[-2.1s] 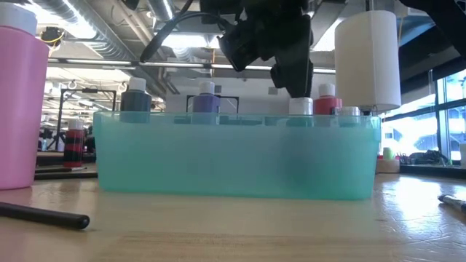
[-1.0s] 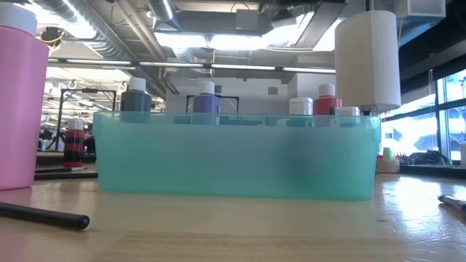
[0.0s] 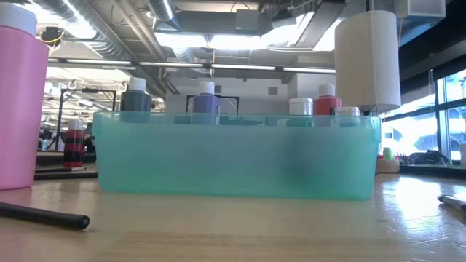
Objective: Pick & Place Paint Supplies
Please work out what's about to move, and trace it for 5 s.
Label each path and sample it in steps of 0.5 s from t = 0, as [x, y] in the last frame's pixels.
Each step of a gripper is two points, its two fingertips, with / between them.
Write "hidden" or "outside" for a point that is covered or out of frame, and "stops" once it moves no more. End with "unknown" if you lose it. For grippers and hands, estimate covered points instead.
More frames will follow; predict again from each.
robot's left gripper: outside outside [135, 21]/[135, 21] [127, 35]/[126, 35] [126, 35]/[126, 35] [126, 35]/[126, 35] [126, 36]/[126, 36] stops
robot's right gripper: outside outside [462, 51]/outside [461, 83]/outside [464, 113]/outside outside [455, 164]/outside outside outside outside outside

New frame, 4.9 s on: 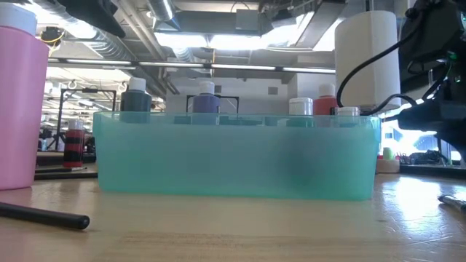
small paintbrush with silver ferrule: hidden hidden hidden [391, 45] [345, 51] [335, 60] [324, 68] hidden hidden hidden hidden
robot's left gripper: [124, 38]/[124, 38] [124, 38]/[124, 38] [124, 38]/[124, 38] [124, 37]/[124, 37] [126, 52]/[126, 52] [122, 41]/[122, 41] [118, 34]/[118, 34] stops
robot's right gripper: outside outside [458, 134]/[458, 134] [359, 30]/[359, 30] [335, 23]/[335, 23] [326, 52]/[326, 52] [320, 71]/[320, 71] [323, 79]/[323, 79] [324, 83]/[325, 83] [322, 87]/[329, 85] [297, 50]/[310, 46]

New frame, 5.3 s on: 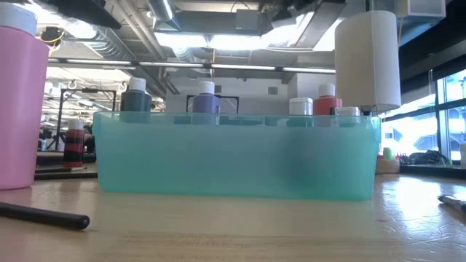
robot's left gripper: [122, 29]/[122, 29] [125, 19]/[123, 18] [129, 37]/[126, 35] [132, 42]/[126, 39] [125, 48]/[122, 42] [88, 86]/[92, 83] [80, 109]/[87, 107] [69, 120]/[76, 120] [107, 79]/[109, 73] [112, 63]/[108, 55] [104, 88]/[95, 79]
robot's right gripper: [284, 8]/[296, 9] outside outside outside outside outside outside outside outside outside outside

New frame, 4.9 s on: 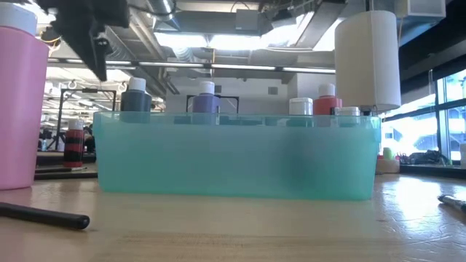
dark paint bottle with white cap: [136, 130] [136, 130] [136, 130] [136, 130] [136, 130] [136, 130] [136, 130] [137, 130] [136, 128] [134, 112] [143, 54]
robot's left gripper: [104, 83]/[94, 73] [128, 80]/[117, 72] [143, 71]/[129, 61] [145, 82]/[132, 75] [145, 88]/[134, 84] [145, 90]/[134, 86] [144, 93]/[134, 89] [146, 102]/[137, 100] [142, 98]/[135, 97] [140, 84]/[133, 84] [144, 24]/[137, 17]

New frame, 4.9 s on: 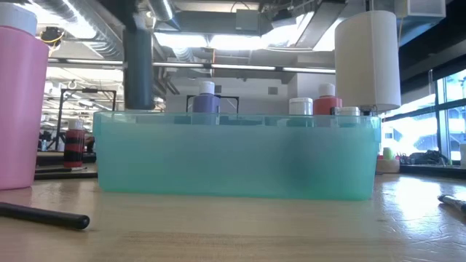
dark paint bottle with white cap: [138, 64] [164, 29] [197, 44] [240, 63] [253, 99] [269, 122] [276, 127] stops
robot's left gripper: [142, 35]/[136, 31] outside [200, 11]/[186, 2] [240, 26]/[228, 21] [256, 53]/[245, 50] [253, 61]/[247, 59] [251, 62]/[248, 62] [203, 19]/[201, 18] [174, 27]/[167, 20] [143, 88]/[128, 85] [135, 124]/[124, 124]

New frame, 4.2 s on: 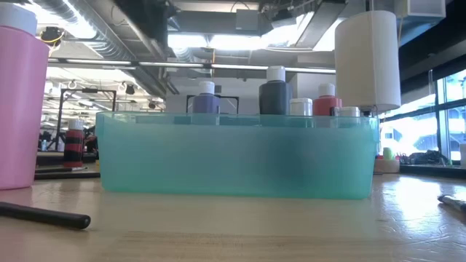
robot's left gripper: [165, 50]/[152, 43] [130, 108]/[115, 106] [139, 127]/[129, 127] [139, 152]/[132, 152] [137, 169]/[130, 172] [132, 174]/[126, 176] [133, 175]/[130, 176] [133, 176]/[132, 176] [126, 154]/[126, 154] [123, 111]/[123, 111] [132, 63]/[132, 63]

